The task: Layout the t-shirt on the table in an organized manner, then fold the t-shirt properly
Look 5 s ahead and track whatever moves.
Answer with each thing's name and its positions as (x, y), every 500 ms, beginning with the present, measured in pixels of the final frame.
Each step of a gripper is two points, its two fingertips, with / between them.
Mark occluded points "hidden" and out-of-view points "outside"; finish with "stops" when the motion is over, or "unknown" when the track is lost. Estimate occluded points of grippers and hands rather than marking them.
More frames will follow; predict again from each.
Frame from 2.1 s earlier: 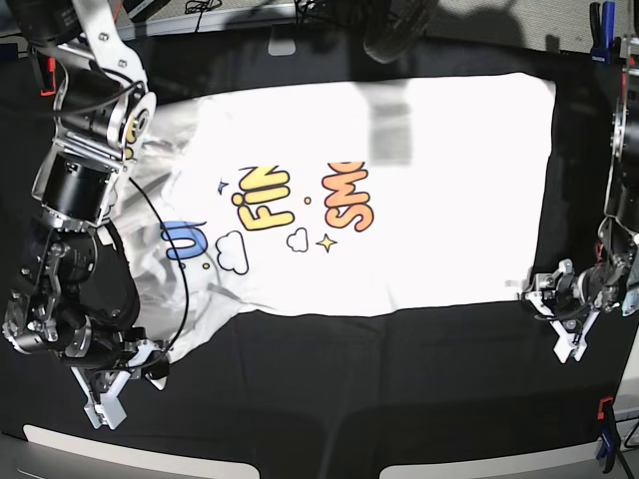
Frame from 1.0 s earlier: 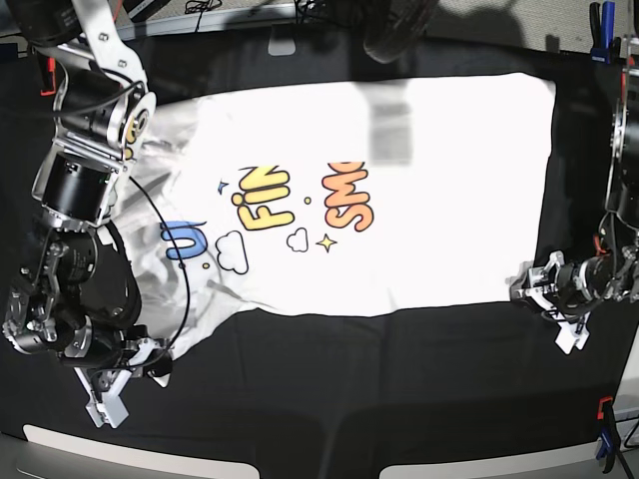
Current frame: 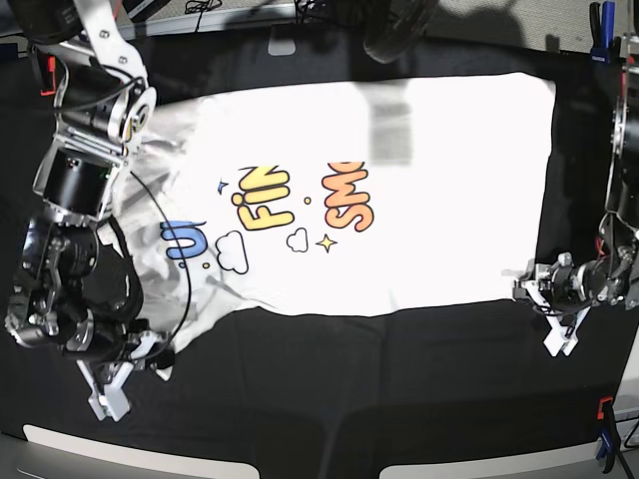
white printed t-shirt: (327, 202) (329, 200) (329, 199) (328, 195) (322, 184) (310, 168) (308, 164) (307, 162) stops
robot's left gripper: (521, 288)/(520, 288) (526, 275)/(525, 275) (523, 317)/(522, 316) (521, 308)/(520, 307) (516, 265)/(515, 264) (525, 209)/(524, 208) (516, 176)/(515, 175) (522, 160)/(521, 159) (531, 171)/(512, 148) (605, 208)/(579, 189) (569, 211)/(539, 194)
robot's right gripper: (162, 360)/(161, 360) (154, 326)/(154, 326) (138, 340)/(137, 341) (136, 340)/(135, 340) (98, 272)/(98, 272) (96, 223)/(95, 223) (99, 197)/(99, 197) (95, 194)/(94, 194) (88, 195)/(69, 194) (94, 207)/(75, 206) (103, 224)/(86, 224)

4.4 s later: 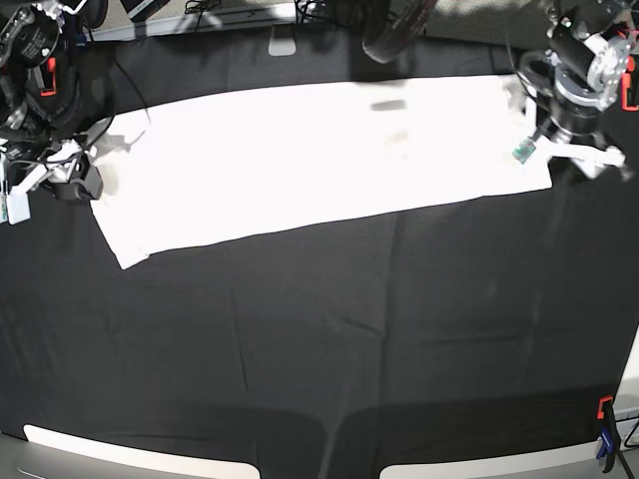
white printed t-shirt: (306, 159) (306, 159) (306, 159) (306, 159) (306, 159) (306, 159) (308, 160) (327, 176) (328, 190) (292, 184) (277, 182)
robot's left gripper: (584, 189)/(560, 167) (576, 206)/(548, 188) (575, 222)/(545, 213) (564, 149)/(546, 148) (542, 124)/(528, 127) (520, 120)/(507, 123) (518, 122)/(517, 122) (544, 187)/(543, 187) (529, 257)/(528, 256) (379, 204)/(378, 203) (388, 217)/(369, 209)
robot's right gripper: (92, 202)/(72, 201) (100, 223)/(82, 223) (116, 197)/(99, 197) (115, 207)/(96, 210) stops

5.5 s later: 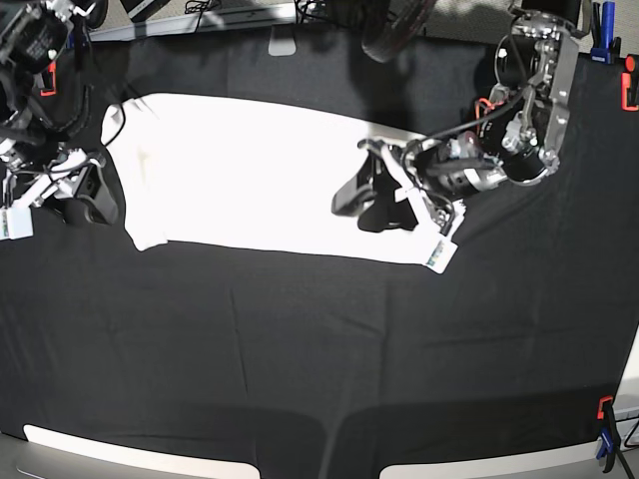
white printed t-shirt: (276, 182) (276, 182) (277, 181) (278, 181) (253, 198) (202, 222) (227, 223) (262, 222) (269, 221) stops
robot's left gripper: (358, 215)/(337, 201) (358, 215)/(337, 200) (358, 214)/(337, 200) (358, 214)/(337, 200) (358, 214)/(337, 199) (358, 214)/(337, 199) (358, 214)/(337, 199) (370, 213)/(349, 197) (378, 214)/(356, 197) (391, 209)/(369, 192) (391, 208)/(369, 192)
robot's right gripper: (102, 223)/(80, 223) (119, 190)/(103, 185) (146, 181)/(137, 172) (148, 172)/(147, 171) (93, 237)/(92, 236) (59, 278)/(58, 278) (128, 289)/(127, 288) (249, 281)/(248, 280) (299, 273)/(298, 273) (304, 308)/(302, 306) (256, 372)/(251, 373)

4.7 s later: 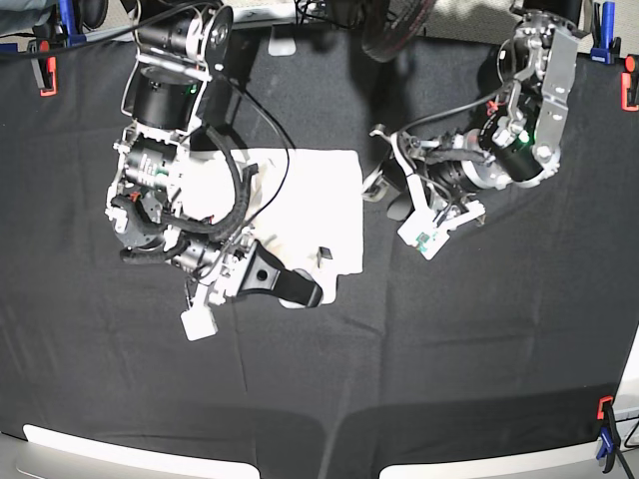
white printed t-shirt: (274, 220) (274, 220) (275, 218) (277, 216) (277, 216) (276, 218) (289, 220) (302, 219) (311, 198) (323, 167) (316, 165)
robot's left gripper: (391, 209)/(369, 192) (390, 211)/(368, 195) (462, 237)/(437, 226) (464, 238)/(439, 227) (463, 244)/(438, 231) (311, 184)/(289, 161) (319, 203)/(298, 185) (431, 255)/(409, 241) (439, 253)/(417, 239) (435, 262)/(411, 248) (419, 199)/(393, 184)
robot's right gripper: (305, 309)/(302, 307) (234, 355)/(225, 357) (263, 257)/(251, 259) (394, 224)/(381, 229) (330, 354)/(312, 357) (263, 322)/(245, 324) (252, 282)/(235, 284) (232, 252)/(217, 251) (262, 183)/(249, 184) (257, 136)/(241, 143) (188, 210)/(169, 215)

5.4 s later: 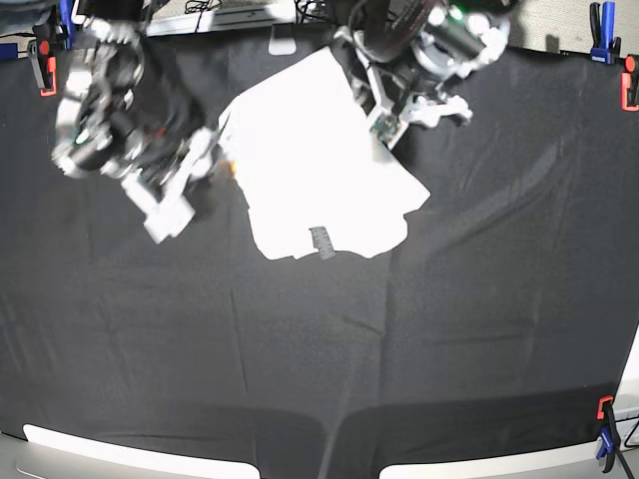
white printed t-shirt: (316, 165) (321, 169) (314, 177) (303, 177) stops
robot's left gripper: (390, 122)/(365, 106) (402, 176)/(380, 160) (415, 204)/(393, 187) (415, 203)/(393, 187) (414, 205)/(392, 189) (413, 205)/(392, 189) (453, 233)/(430, 217) (540, 246)/(514, 240) (576, 150)/(552, 141) (583, 33)/(559, 21) outside
robot's right gripper: (226, 166)/(208, 173) (254, 123)/(237, 132) (242, 142)/(224, 151) (207, 205)/(188, 211) (244, 233)/(226, 241) (275, 266)/(256, 276) (300, 320)/(279, 333) (288, 274)/(268, 288) (216, 171)/(194, 181) outside/(205, 5) outside

